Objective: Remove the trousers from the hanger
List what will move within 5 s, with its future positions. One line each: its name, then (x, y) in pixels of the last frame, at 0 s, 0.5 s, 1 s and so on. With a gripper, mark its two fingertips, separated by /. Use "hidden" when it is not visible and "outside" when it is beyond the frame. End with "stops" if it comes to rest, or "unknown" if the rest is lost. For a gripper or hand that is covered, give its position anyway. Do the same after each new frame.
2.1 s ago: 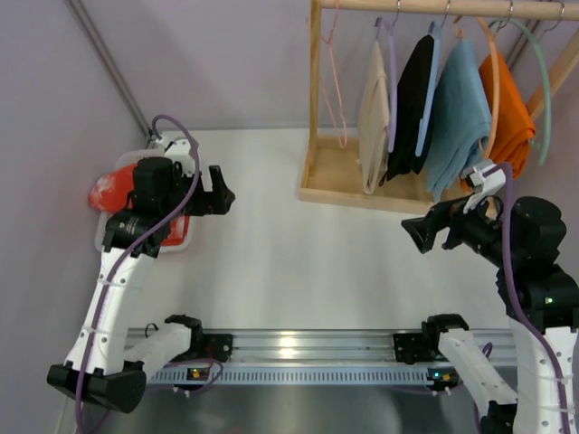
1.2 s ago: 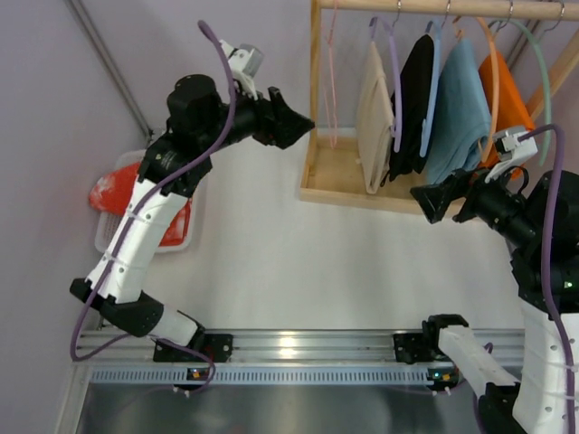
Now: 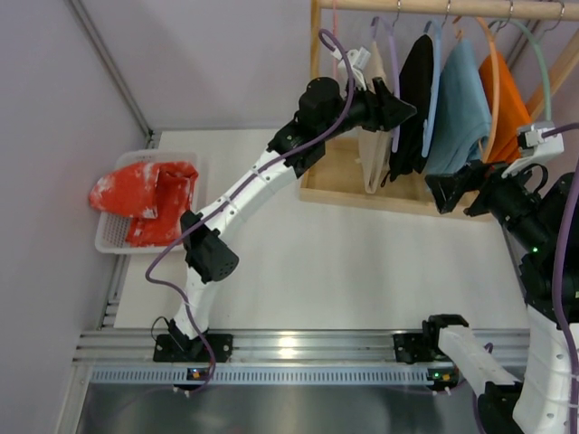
beige trousers: (375, 118) (375, 114) (371, 100) (378, 120) (380, 148) (379, 168) (377, 157) (377, 173) (386, 180) (387, 173) (387, 169)
lavender hanger: (392, 80) (394, 78) (391, 68) (401, 88) (401, 122) (397, 150) (389, 145) (391, 153) (397, 155) (400, 151) (401, 151)
robot's left gripper: (399, 105)/(415, 109) (411, 101)/(416, 102) (411, 89)/(415, 90) (412, 118)/(416, 120) (408, 166)/(411, 170) (400, 202)/(403, 207) (349, 184)/(372, 218) (312, 214)/(330, 251) (348, 228)/(364, 264) (358, 211)/(380, 244) (352, 203)/(371, 230)
robot's right gripper: (429, 175)/(467, 170) (431, 178)/(470, 172) (428, 181)/(465, 175) (421, 174)/(456, 167) (407, 145)/(427, 145) (385, 127)/(390, 133) (371, 133)/(371, 133) (376, 135)/(376, 136) (384, 128)/(384, 128) (389, 121)/(389, 121) (389, 121)/(389, 121)

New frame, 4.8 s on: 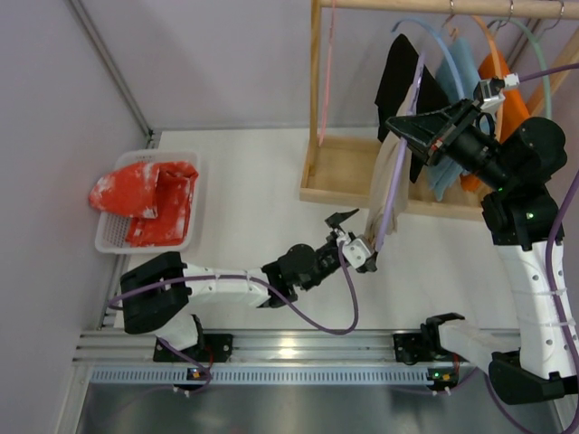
beige trousers: (390, 172) (385, 168) (382, 171) (372, 183) (335, 178) (280, 161) (223, 144) (109, 145) (112, 175) (130, 188) (147, 201)
lavender hanger: (401, 151) (401, 151) (399, 155) (394, 174) (389, 191) (387, 206) (385, 220) (385, 220) (385, 220) (386, 219) (387, 214)
robot's left gripper: (359, 210)/(380, 241) (347, 197)/(365, 221) (357, 194)/(361, 199) (357, 176)/(357, 176) (350, 129)/(350, 129) (324, 59)/(324, 59) outside (31, 40)/(31, 40) (20, 75)/(21, 75) (74, 124)/(75, 124) (115, 172)/(115, 172)
robot's right gripper: (389, 121)/(389, 121) (389, 122)/(389, 122) (388, 124)/(388, 124) (381, 145)/(381, 145) (370, 179)/(370, 179) (366, 196)/(366, 197) (366, 204)/(366, 204) stops

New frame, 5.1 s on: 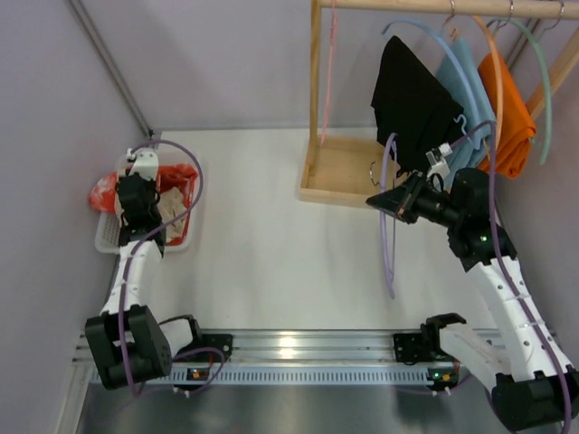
lavender hanger: (387, 212) (392, 194) (386, 169) (369, 143) (365, 137) (366, 138) (366, 139) (354, 148) (343, 121) (342, 65) (331, 53)
robot's left gripper: (129, 183)/(129, 183) (125, 167)/(154, 167) (151, 109)/(186, 127) (269, 134)/(283, 156) (346, 185)/(359, 205) (360, 192)/(365, 197) (346, 181)/(351, 184) (339, 161)/(344, 163) (326, 137)/(331, 139) (328, 79)/(335, 81) (320, 67)/(327, 68)
robot's right gripper: (369, 200)/(369, 200) (373, 188)/(373, 188) (362, 155)/(362, 155) (349, 118)/(349, 118) (349, 117)/(349, 117) (349, 116)/(349, 116) (350, 115)/(352, 126) (355, 122)/(361, 139) (358, 128)/(364, 143) (377, 125)/(382, 139) (387, 124)/(392, 138)

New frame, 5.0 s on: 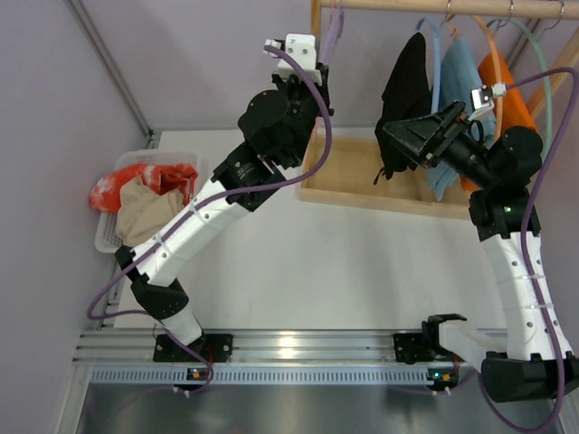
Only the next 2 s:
lavender hanger: (330, 52) (333, 57) (341, 75) (344, 72) (341, 79)
robot's left gripper: (320, 66)/(326, 67) (324, 70)/(330, 70) (328, 98)/(338, 99) (299, 90)/(341, 98) (219, 98)/(258, 102)
robot's right gripper: (387, 124)/(392, 138) (389, 128)/(394, 142) (389, 131)/(393, 145) (389, 136)/(395, 147) (392, 156)/(414, 149)

